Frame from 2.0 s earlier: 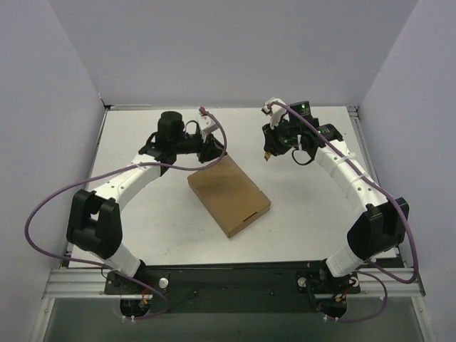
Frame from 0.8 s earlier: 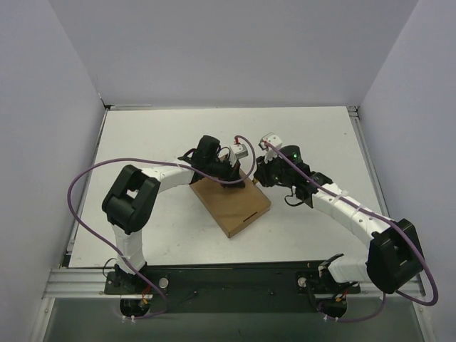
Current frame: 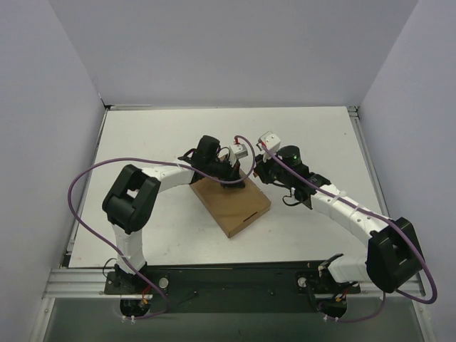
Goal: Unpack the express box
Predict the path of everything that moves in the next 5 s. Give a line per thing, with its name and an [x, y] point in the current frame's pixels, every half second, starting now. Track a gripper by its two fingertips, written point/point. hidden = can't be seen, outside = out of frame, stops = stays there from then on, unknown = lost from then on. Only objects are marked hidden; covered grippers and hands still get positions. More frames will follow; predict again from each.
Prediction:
yellow utility knife: [257, 173] [256, 177] [255, 179] [256, 180] [256, 179] [256, 180] [256, 180] [256, 180] [257, 180] [259, 182] [262, 184]
robot's right gripper: [255, 170]/[256, 168] [253, 173]/[255, 172] [253, 176]/[255, 175] [253, 175]/[255, 174] [254, 175]/[256, 173] [254, 176]/[255, 175] [254, 177]/[256, 175] [253, 176]/[255, 174] [254, 177]/[255, 175] [254, 178]/[256, 177] [259, 184]/[261, 183]

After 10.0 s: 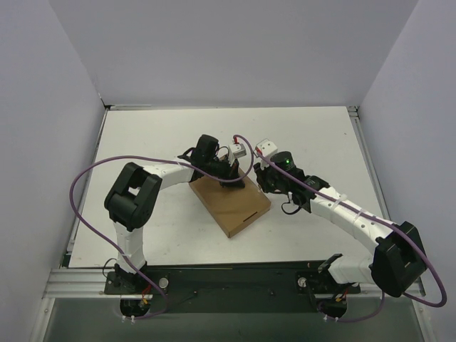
yellow utility knife: [261, 186] [261, 186] [261, 186] [261, 186] [261, 186] [260, 185] [260, 184] [259, 185] [265, 180] [272, 170] [267, 175]
robot's left gripper: [244, 186]/[244, 186] [244, 186]/[244, 186] [244, 186]/[244, 186] [244, 186]/[244, 186] [244, 186]/[244, 186] [244, 186]/[244, 186] [244, 186]/[244, 186] [244, 186]/[244, 186] [243, 185]/[243, 185] [246, 176]/[246, 176] [250, 182]/[250, 182]
robot's right gripper: [258, 181]/[260, 179] [258, 181]/[260, 180] [258, 181]/[260, 180] [257, 181]/[259, 180] [257, 181]/[259, 180] [257, 179]/[259, 178] [257, 179]/[259, 178] [257, 182]/[259, 180] [264, 175]/[266, 174] [272, 166]/[274, 165] [263, 173]/[265, 172]

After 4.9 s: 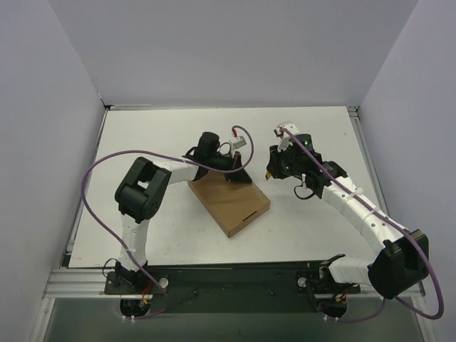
brown cardboard box: [229, 195] [229, 195] [228, 194] [228, 194] [228, 193] [229, 193] [229, 193] [230, 193] [231, 193] [231, 192] [233, 183]
yellow utility knife: [269, 173] [262, 179] [261, 181] [261, 183] [265, 188] [269, 192] [269, 191] [271, 190] [273, 189] [274, 186] [274, 174]
robot's left gripper: [252, 181]/[252, 181] [249, 181]/[249, 181] [249, 181]/[249, 181] [249, 181]/[249, 181] [249, 181]/[249, 181] [249, 179]/[249, 179] [221, 154]/[221, 155] [199, 185]/[199, 185] [224, 190]/[224, 190] [224, 186]/[224, 186] [198, 178]/[198, 178]
robot's right gripper: [267, 169]/[270, 168] [259, 175]/[261, 174] [259, 177]/[261, 176] [258, 177]/[260, 176] [259, 181]/[261, 179] [266, 191]/[268, 190] [265, 191]/[266, 189] [270, 188]/[271, 186] [270, 186]/[272, 185] [272, 184]/[273, 183] [269, 163]/[271, 162]

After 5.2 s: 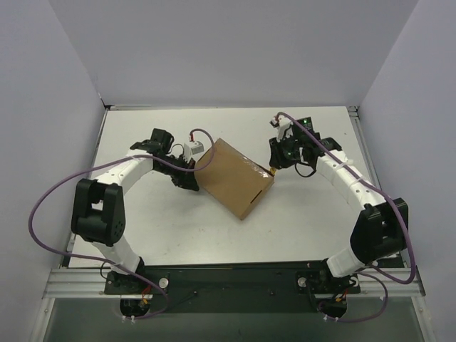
brown cardboard box: [234, 179] [231, 183] [236, 183] [236, 187] [236, 188] [240, 186] [244, 184] [247, 178] [247, 178] [247, 178] [244, 189]
yellow utility knife: [274, 168] [271, 160] [267, 169] [272, 186] [281, 157] [278, 160] [278, 165] [289, 180] [285, 148] [276, 148] [280, 153]
robot's left gripper: [199, 190]/[199, 190] [203, 192]/[203, 192] [200, 181]/[200, 181] [240, 144]/[240, 144] [195, 173]/[195, 173] [201, 214]/[201, 214] [201, 179]/[201, 179] [215, 154]/[215, 154] [205, 168]/[205, 168] [206, 172]/[206, 172] [217, 161]/[217, 161]
robot's right gripper: [270, 165]/[272, 164] [260, 171]/[262, 169] [265, 167]/[267, 165] [263, 196]/[265, 194] [277, 137]/[279, 135] [258, 138]/[260, 137] [275, 165]/[277, 164] [283, 176]/[285, 174] [280, 144]/[282, 143] [272, 145]/[273, 144] [279, 162]/[280, 160]

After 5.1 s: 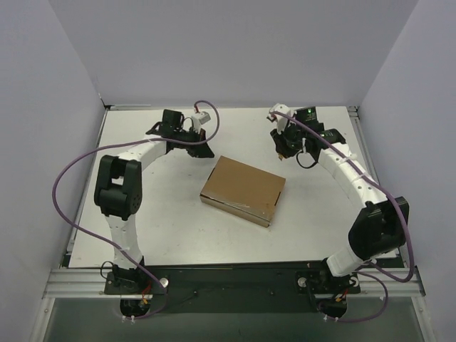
yellow utility knife: [281, 155] [233, 173] [221, 189] [214, 194] [214, 194] [219, 199] [218, 197] [211, 192] [208, 190] [210, 193] [213, 196]
robot's left gripper: [214, 155]/[214, 155] [217, 174]/[217, 174] [214, 183]/[214, 183] stops
robot's right gripper: [276, 151]/[278, 149] [227, 171]/[228, 168] [211, 196]/[212, 194] [208, 191]/[208, 189] [206, 193]/[207, 190] [212, 199]/[212, 197] [212, 193]/[213, 191] [205, 190]/[206, 188] [201, 188]/[202, 186] [201, 189]/[202, 186] [204, 193]/[205, 191]

